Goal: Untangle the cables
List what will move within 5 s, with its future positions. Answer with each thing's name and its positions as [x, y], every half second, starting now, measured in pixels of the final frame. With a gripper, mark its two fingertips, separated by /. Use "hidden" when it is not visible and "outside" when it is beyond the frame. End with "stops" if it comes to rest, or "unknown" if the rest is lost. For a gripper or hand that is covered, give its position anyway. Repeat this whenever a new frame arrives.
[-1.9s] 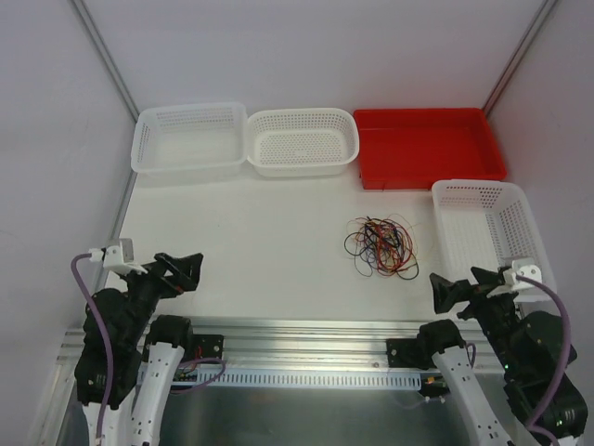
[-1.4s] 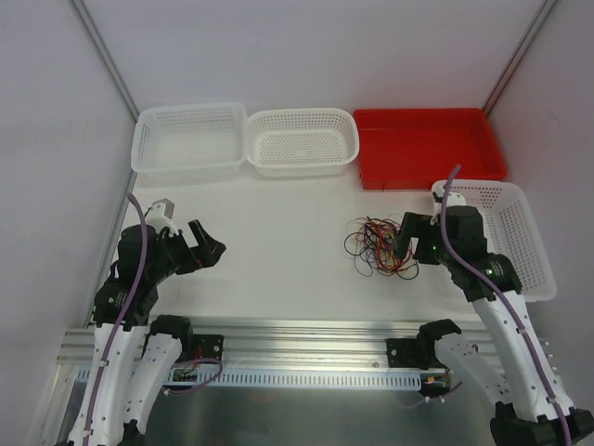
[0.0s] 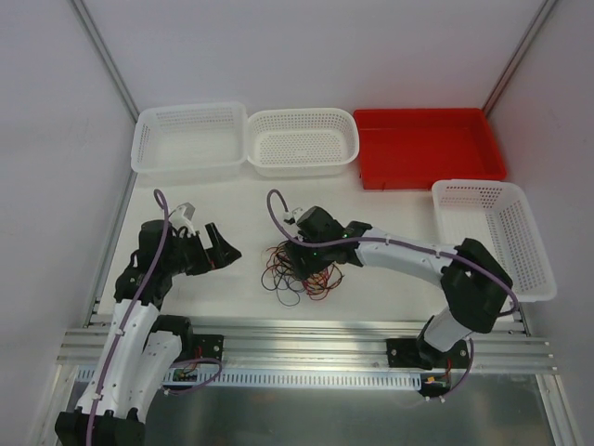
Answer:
tangled cable bundle: [301, 270] [301, 270] [301, 270] [301, 270] [301, 270] [301, 270] [302, 268] [303, 266] [304, 260] [286, 253] [261, 251]
red cable: [309, 272] [309, 272] [309, 272] [309, 272] [309, 272] [309, 272] [311, 267] [313, 261] [319, 254] [335, 243] [363, 239]
thin black cable: [294, 274] [294, 274] [294, 274] [294, 274] [294, 274] [294, 274] [296, 273] [298, 271] [299, 264] [283, 255] [259, 252]
red cable: [303, 269] [303, 269] [303, 269] [303, 269] [303, 269] [303, 269] [305, 267] [307, 264] [306, 259] [288, 251] [262, 248]
robot's left gripper: [214, 259]/[239, 252] [223, 261]/[246, 250] [226, 262]/[248, 250] [229, 263]/[251, 252] [230, 265]/[253, 255] [232, 267]/[255, 257] [244, 271]/[268, 261] [270, 265]/[297, 258] [283, 267]/[300, 264] [245, 251]/[262, 245] [217, 248]/[233, 239]
robot's right gripper: [296, 275]/[313, 263] [295, 249]/[308, 247] [299, 249]/[310, 250] [302, 250]/[310, 251] [313, 248]/[322, 246] [315, 257]/[317, 256] [317, 235]/[317, 235] [322, 234]/[322, 234] [337, 233]/[337, 233] [405, 206]/[405, 206] [468, 202]/[468, 202]

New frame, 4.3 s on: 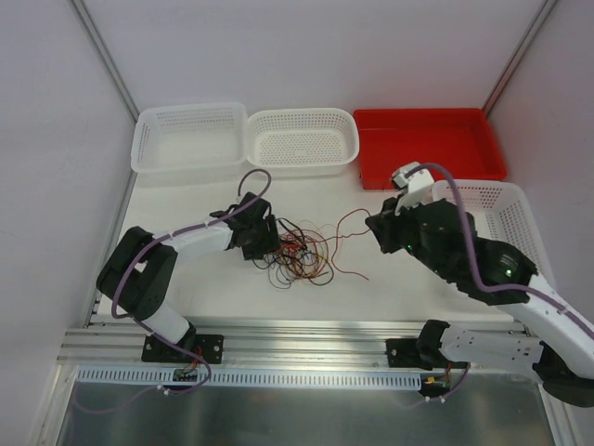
tangled cable bundle: [296, 254] [271, 251] [248, 250] [244, 253] [245, 254] [245, 254] [246, 254] [263, 275] [270, 277] [274, 277] [280, 276]
red cable: [324, 245] [352, 241] [357, 242] [303, 264] [302, 266] [304, 266] [304, 266] [316, 273] [321, 272] stops
thin black cable: [292, 256] [269, 253] [246, 251] [243, 253] [242, 254] [242, 254] [242, 254] [260, 273] [267, 275] [272, 275] [278, 274]
red cable: [298, 252] [272, 249] [250, 248] [246, 252] [245, 253] [245, 253] [245, 253] [264, 276] [272, 277] [276, 277] [281, 275]
robot's left gripper: [264, 256]/[281, 251] [229, 250]/[245, 242] [197, 249]/[214, 237] [196, 239]/[222, 222] [209, 259]/[236, 248] [210, 260]/[236, 249] [210, 261]/[236, 249] [223, 265]/[252, 256] [233, 274]/[260, 266] [241, 275]/[265, 267] [261, 273]/[278, 266]
robot's right gripper: [369, 218]/[369, 218] [447, 201]/[447, 201] [460, 209]/[460, 209] [382, 246]/[389, 244] [316, 252]/[334, 242] [269, 269]/[281, 264] [265, 268]/[265, 268] [265, 252]/[265, 252] stops

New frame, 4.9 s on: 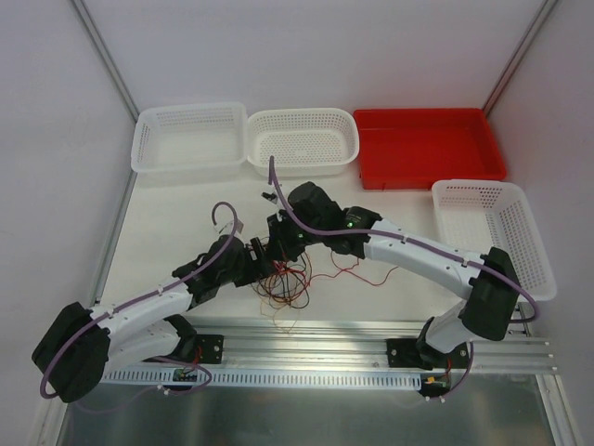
tangled cable bundle: [279, 277] [281, 269] [272, 250] [232, 248] stops
red cable: [325, 270] [325, 266] [340, 248] [369, 244] [353, 258] [351, 262] [351, 259] [392, 215] [466, 235] [487, 252] [484, 254]
thin black cable: [278, 275] [278, 267] [269, 248] [227, 249] stops
red cable: [280, 276] [283, 268] [273, 252] [234, 252] stops
robot's left gripper: [259, 273]/[277, 266] [261, 267]/[278, 258] [250, 252]/[252, 251] [207, 256]/[211, 253] [206, 247]/[222, 237] [196, 243]/[223, 235] [186, 249]/[215, 243] stops
robot's right gripper: [266, 256]/[266, 256] [282, 241]/[282, 241] [355, 203]/[355, 203] [388, 200]/[388, 200] [358, 249]/[359, 249] [343, 264]/[358, 261] [347, 260]/[347, 260] [381, 199]/[381, 199] [506, 201]/[506, 201] [497, 225]/[499, 227] [489, 208]/[514, 237]

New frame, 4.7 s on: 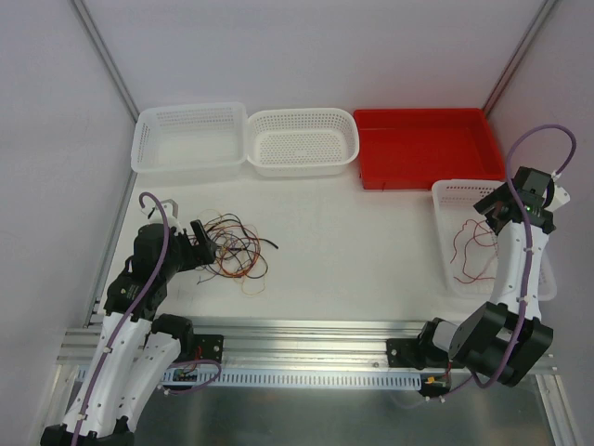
tangled cable bundle: [232, 249] [231, 249] [230, 249] [235, 253] [248, 263] [249, 262] [249, 263] [249, 263] [250, 262] [254, 252] [251, 249]
thin black cable: [227, 250] [227, 250] [227, 250] [237, 253] [263, 262] [258, 260] [258, 260] [259, 260] [261, 258] [280, 224] [330, 202]
red cable: [235, 253] [235, 253] [235, 253] [240, 256] [254, 261] [253, 261] [253, 261] [254, 261] [254, 261] [256, 252] [253, 250]
robot's left gripper: [185, 250]/[214, 244] [190, 252]/[218, 246] [209, 256]/[232, 246] [269, 252]/[270, 251] [308, 246]/[311, 246] [279, 248]/[308, 247] [246, 245]/[275, 237] [229, 262]/[259, 253] [226, 270]/[257, 263] [225, 267]/[256, 260] [220, 264]/[250, 256]
robot's right gripper: [487, 214]/[510, 241] [463, 195]/[492, 219] [368, 235]/[397, 237] [348, 255]/[378, 252] [356, 251]/[386, 248] [324, 259]/[350, 252] [287, 259]/[311, 249] [264, 246]/[282, 237] [271, 242]/[271, 242] [300, 194]/[300, 194] [372, 155]/[372, 155]

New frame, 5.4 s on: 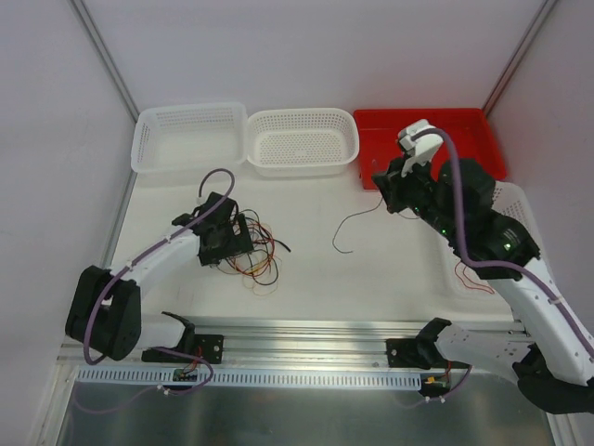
thin black cable: [371, 213] [339, 219] [329, 208] [314, 221] [312, 230] [309, 213] [306, 196] [298, 161] [302, 118] [307, 144] [307, 144]
robot's left gripper: [219, 260]/[249, 251] [202, 217]/[237, 214] [231, 213]/[261, 219] [280, 212]/[303, 230] [304, 210]/[322, 237] [322, 226]/[323, 228] [320, 203]/[321, 203] [297, 120]/[298, 121] [293, 95]/[294, 96] [266, 129]/[293, 130] [230, 174]/[260, 169]
robot's right gripper: [375, 174]/[375, 174] [353, 182]/[353, 182] [331, 176]/[331, 176] [323, 194]/[323, 194] [317, 206]/[317, 206] [318, 212]/[318, 212] [330, 222]/[352, 204] [372, 251]/[401, 231] [376, 264]/[406, 248] [372, 266]/[401, 252] [349, 270]/[376, 255]

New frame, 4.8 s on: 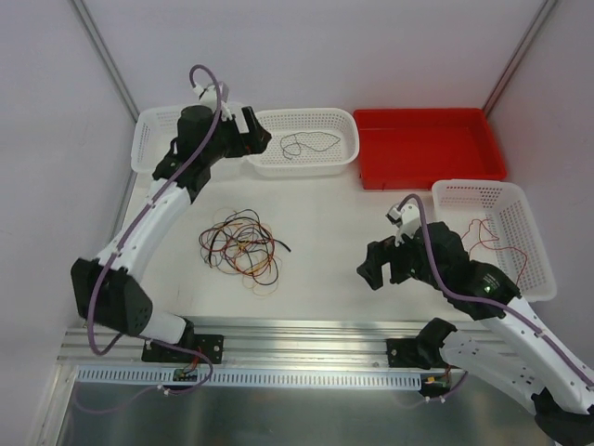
tangled cable bundle: [241, 248] [241, 248] [241, 248] [241, 248] [244, 248] [244, 254] [247, 257] [264, 252] [285, 244] stops
red cable: [240, 247] [240, 247] [240, 247] [240, 247] [244, 246] [250, 245] [249, 227] [248, 211] [247, 198] [259, 239] [262, 246]
robot's left gripper: [239, 139]/[270, 136] [211, 242]/[242, 233] [189, 250]/[208, 233] [205, 240]/[206, 239] [224, 234]/[225, 234] [242, 222]/[243, 222] [232, 196]/[232, 196] [184, 146]/[185, 145] [159, 128]/[160, 128] [187, 218]/[191, 218] [208, 242]/[236, 240]
robot's right gripper: [358, 269]/[387, 254] [333, 278]/[358, 263] [322, 282]/[346, 266] [315, 286]/[339, 270] [290, 266]/[315, 252] [259, 242]/[285, 236] [260, 243]/[279, 242] [321, 241]/[333, 243] [366, 240]/[371, 242] [362, 233]/[380, 234] [346, 252]/[368, 245]

